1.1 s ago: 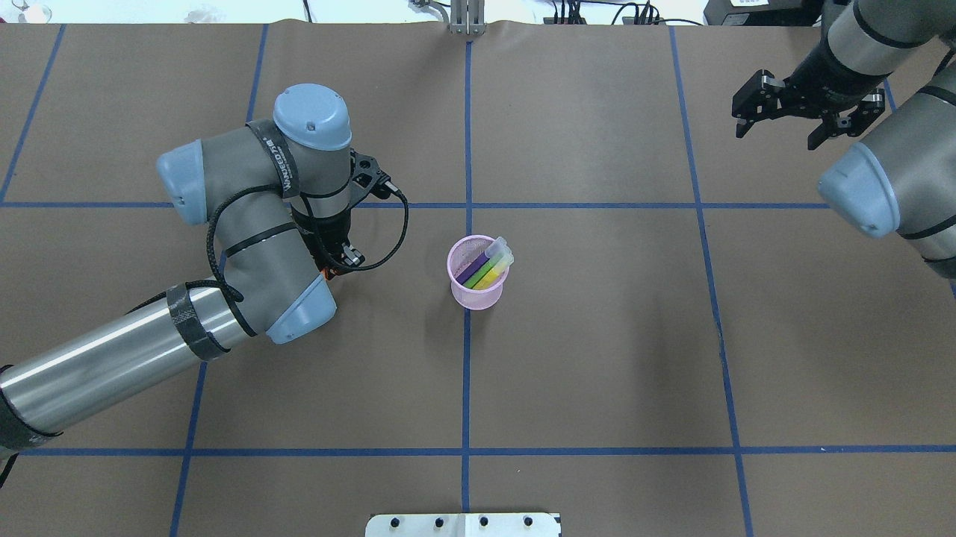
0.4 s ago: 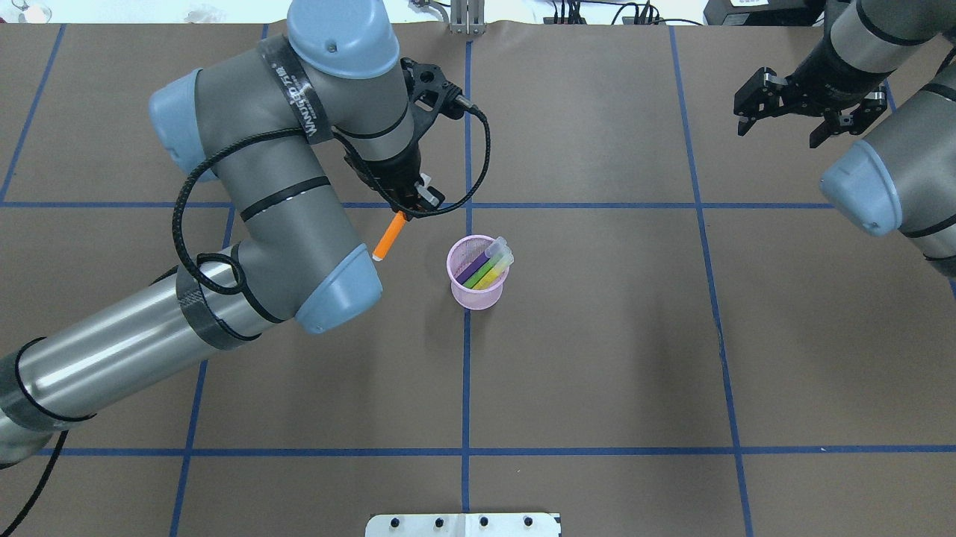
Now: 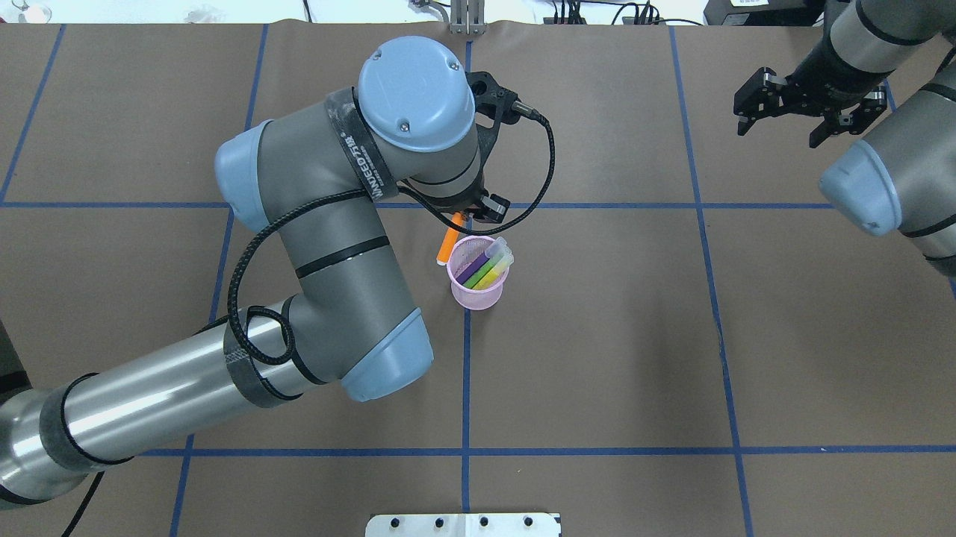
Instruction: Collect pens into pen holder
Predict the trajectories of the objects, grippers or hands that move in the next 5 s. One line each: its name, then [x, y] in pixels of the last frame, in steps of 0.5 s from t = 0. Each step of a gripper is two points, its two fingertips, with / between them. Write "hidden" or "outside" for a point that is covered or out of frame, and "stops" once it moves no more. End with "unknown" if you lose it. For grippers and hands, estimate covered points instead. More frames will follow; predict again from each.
orange highlighter pen: [453, 234] [484, 249] [491, 255] [483, 256] [471, 255] stops
robot's left gripper: [456, 208]/[467, 213] [483, 223]/[494, 225] [489, 229]/[500, 231] [483, 231]/[494, 232] [467, 230]/[503, 235] [448, 204]/[493, 209] [321, 151]/[364, 159] [94, 114]/[136, 125] outside outside outside
robot's right gripper: [741, 132]/[807, 143] [740, 133]/[806, 143] [740, 133]/[807, 143] [741, 133]/[807, 143] [741, 132]/[807, 143] [743, 131]/[810, 141] [771, 114]/[837, 125] [892, 104]/[955, 114] outside outside outside

